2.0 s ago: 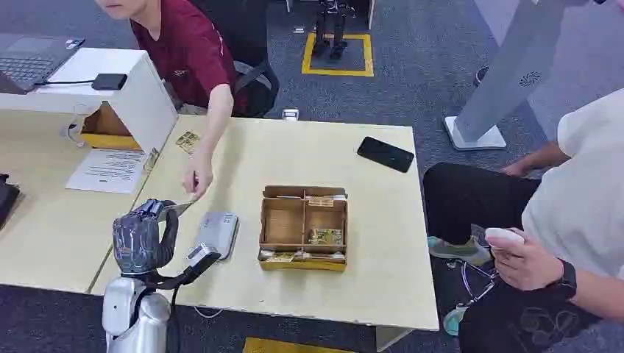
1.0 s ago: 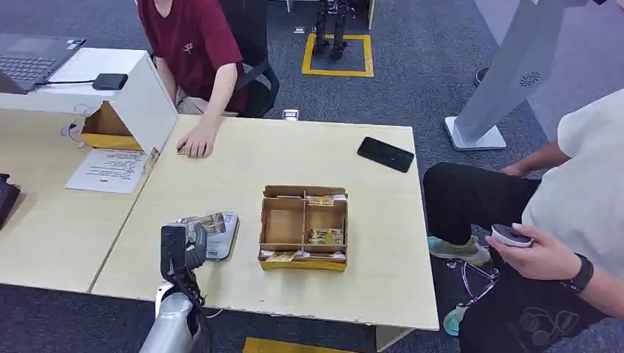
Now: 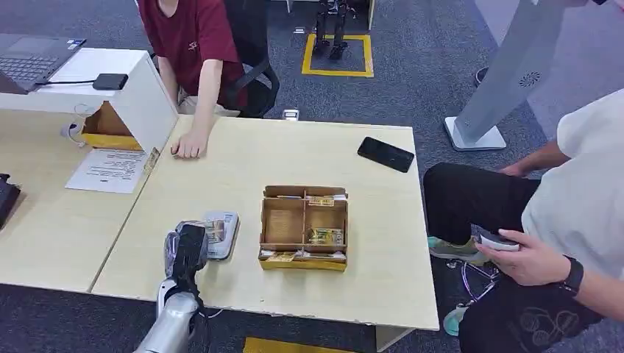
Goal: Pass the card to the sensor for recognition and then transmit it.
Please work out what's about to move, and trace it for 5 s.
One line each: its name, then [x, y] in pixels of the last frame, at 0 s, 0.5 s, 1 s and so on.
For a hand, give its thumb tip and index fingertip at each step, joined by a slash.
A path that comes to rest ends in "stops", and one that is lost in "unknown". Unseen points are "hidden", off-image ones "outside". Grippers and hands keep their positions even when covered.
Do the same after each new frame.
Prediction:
brown printed card: [208, 231] [208, 234] [212, 234] [212, 234] [190, 216] [167, 206] [149, 195] [150, 191] [149, 188] [177, 163] [191, 145]
round white and gray device: [499, 241] [494, 244] [520, 237] [525, 237] [522, 239] [509, 230] [510, 226] [516, 225] [583, 211] [611, 202] [603, 201]
robot hand: [203, 232]/[194, 226] [202, 234]/[194, 226] [205, 234]/[196, 227] [205, 234]/[196, 227] [181, 218]/[173, 216] [156, 211]/[147, 209] [137, 201]/[129, 197] [139, 198]/[131, 194] [148, 197]/[129, 186] [190, 219]/[158, 196] [226, 249]/[196, 215]
human hand on the left: [172, 152]/[179, 157] [171, 149]/[178, 154] [173, 150]/[180, 156] [174, 150]/[180, 156] [173, 150]/[179, 156] [191, 148]/[193, 155] [159, 176]/[172, 178] [154, 179]/[164, 187] [155, 175]/[165, 182] [187, 155]/[193, 161] [200, 139]/[203, 146]
human hand on the right: [499, 230]/[475, 245] [493, 234]/[472, 250] [526, 230]/[493, 234] [529, 227]/[497, 233] [526, 230]/[496, 237] [507, 218]/[487, 231] [508, 214]/[487, 226] [517, 211]/[491, 226] [587, 201]/[554, 206] [617, 193]/[587, 194] [608, 192]/[583, 193]

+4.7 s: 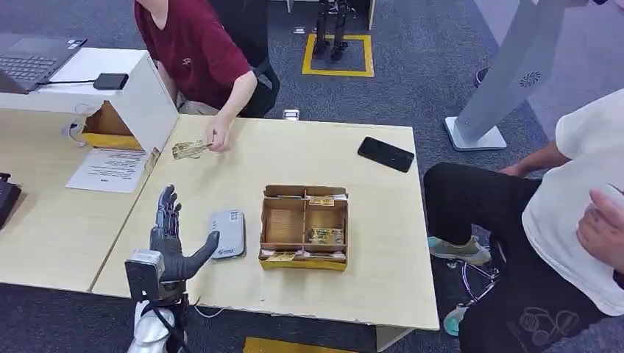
brown printed card: [195, 147] [189, 144] [183, 140] [179, 137] [179, 134] stops
yellow patterned card: [187, 150] [183, 147] [180, 143] [177, 140] [178, 137] stops
yellow printed card: [281, 256] [281, 256] [281, 256] [281, 256] [281, 256] [281, 256] [281, 256] [281, 256] [280, 257] [272, 253] [259, 240]
round white and gray device: [612, 200] [596, 202] [580, 203] [565, 203] [554, 196] [544, 191] [537, 190] [534, 189] [535, 189] [538, 187] [544, 177]
robot hand: [215, 234]/[178, 205] [233, 258]/[208, 221] [250, 283]/[237, 238] [263, 301]/[260, 250] [263, 293]/[260, 241] [267, 288]/[264, 236] [276, 285]/[272, 235] [280, 282]/[276, 231] [278, 273]/[276, 240] [264, 254]/[268, 247] [247, 237]/[254, 232]
human hand on the left: [208, 143]/[212, 148] [195, 136]/[197, 145] [183, 129]/[182, 142] [173, 123]/[171, 139] [175, 124]/[176, 136] [175, 125]/[179, 135] [174, 126]/[179, 134] [174, 126]/[177, 133] [175, 125]/[176, 134] [179, 122]/[180, 131] [187, 116]/[188, 124]
human hand on the right: [618, 191]/[592, 192] [601, 193]/[577, 193] [584, 194]/[562, 194] [568, 194]/[548, 194] [557, 189]/[538, 188] [547, 184]/[527, 183] [539, 182]/[519, 181] [537, 182]/[517, 182] [537, 184]/[517, 184] [539, 182]/[518, 183] [545, 173]/[523, 174]

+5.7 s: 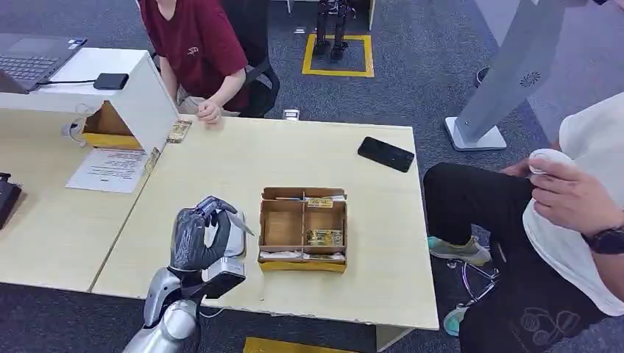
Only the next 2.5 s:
yellow printed card: [240, 222] [222, 205] [205, 187] [187, 170] [186, 149] [185, 132]
round white and gray device: [552, 163] [543, 171] [534, 178] [526, 186] [547, 263] [565, 324]
robot hand: [223, 214]/[235, 211] [208, 196]/[218, 193] [193, 179]/[202, 176] [178, 162]/[185, 158] [178, 173]/[162, 144] [178, 181]/[143, 133]
human hand on the left: [199, 106]/[199, 115] [193, 126]/[198, 135] [188, 146]/[197, 155] [182, 166]/[196, 176] [186, 143]/[197, 155] [188, 125]/[198, 138]
human hand on the right: [554, 161]/[529, 161] [546, 167]/[522, 168] [539, 173]/[514, 175] [531, 179]/[506, 182] [541, 248]/[530, 264] [548, 303]/[549, 330]

